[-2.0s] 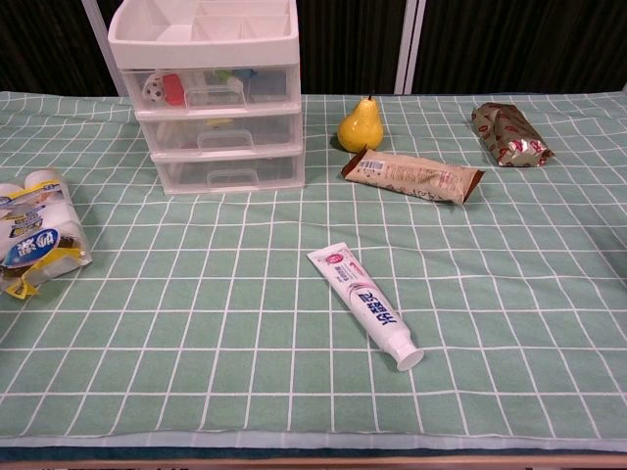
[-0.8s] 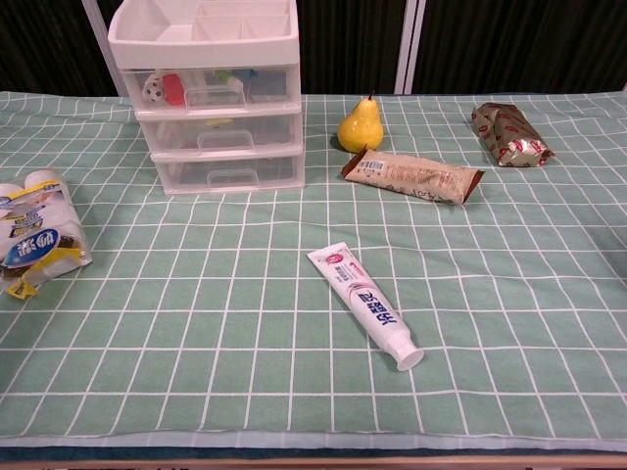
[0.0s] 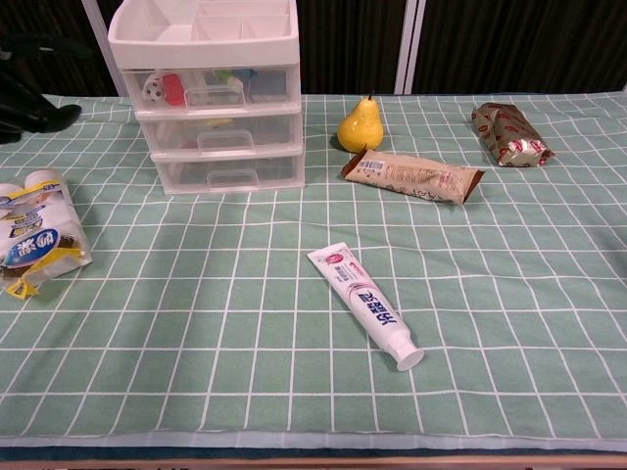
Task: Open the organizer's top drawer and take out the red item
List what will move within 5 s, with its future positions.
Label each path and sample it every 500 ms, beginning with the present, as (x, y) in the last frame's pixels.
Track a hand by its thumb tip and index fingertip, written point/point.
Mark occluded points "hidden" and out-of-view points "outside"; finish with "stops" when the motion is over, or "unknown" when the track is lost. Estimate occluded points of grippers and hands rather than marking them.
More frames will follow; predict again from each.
white plastic drawer organizer: (218, 90) (218, 90) (218, 90) (218, 90) (218, 90) (224, 91) (229, 94) stops
clear plastic drawer: (215, 74) (215, 74) (215, 74) (215, 74) (216, 74) (222, 76) (226, 80) (231, 87) stops
small red plastic cup: (173, 89) (173, 89) (173, 89) (173, 89) (175, 89) (182, 91) (186, 98) (189, 109) stops
miniature soccer ball: (154, 91) (154, 91) (154, 91) (154, 91) (156, 91) (161, 93) (164, 98) hidden (165, 120) stops
green and white glue stick: (227, 78) (227, 78) (227, 78) (227, 78) (229, 78) (234, 79) (236, 83) (239, 91) stops
left robot hand: (90, 53)/(78, 111) (189, 92)/(191, 125) (215, 105)/(222, 133) (231, 101)/(241, 128) (246, 105)/(257, 130) (255, 107)/(265, 132) (264, 113)/(268, 136) (269, 124)/(269, 149) (257, 129)/(262, 163) (235, 134)/(233, 191) (230, 94)/(204, 154)

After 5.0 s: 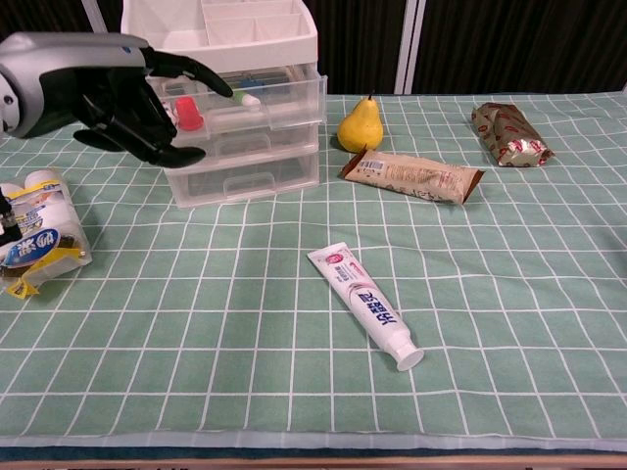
clear plastic drawer: (232, 91) (232, 91) (232, 91) (236, 95) (244, 105) (253, 118) (256, 124) stops
small red plastic cup: (188, 114) (188, 114) (188, 114) (192, 119) (203, 133) (217, 149) (225, 159) stops
miniature soccer ball: (165, 120) (165, 120) (165, 120) (169, 128) (180, 142) (196, 163) (203, 174) stops
green and white glue stick: (240, 95) (240, 95) (240, 95) (241, 98) (247, 106) (256, 117) (260, 122) stops
left robot hand: (230, 94)/(204, 154) (208, 67)/(187, 124) (188, 84)/(171, 132) (198, 106)/(179, 144) (217, 119)/(196, 152) (235, 129)/(210, 164) (243, 96)/(217, 131) (230, 83)/(207, 113) (228, 101)/(207, 124) (234, 124)/(212, 144) (236, 135)/(212, 150)

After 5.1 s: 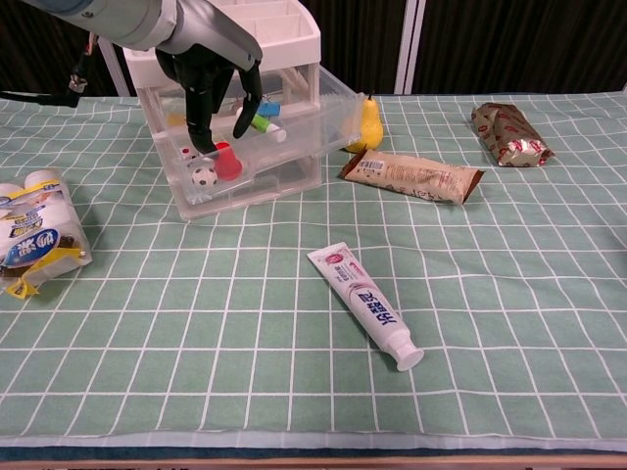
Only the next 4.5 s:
small red plastic cup: (226, 162) (227, 164) (229, 164) (229, 164) (247, 119) (218, 56) (74, 136) (86, 272) (122, 311) (123, 314)
left robot hand: (236, 136)/(212, 151) (234, 145)/(208, 157) (237, 147)/(211, 159) (237, 146)/(213, 158) (254, 104)/(236, 117) (223, 34)/(202, 51) (81, 116)/(51, 133) (93, 256)/(67, 273) (128, 296)/(106, 311) (155, 254)/(99, 304)

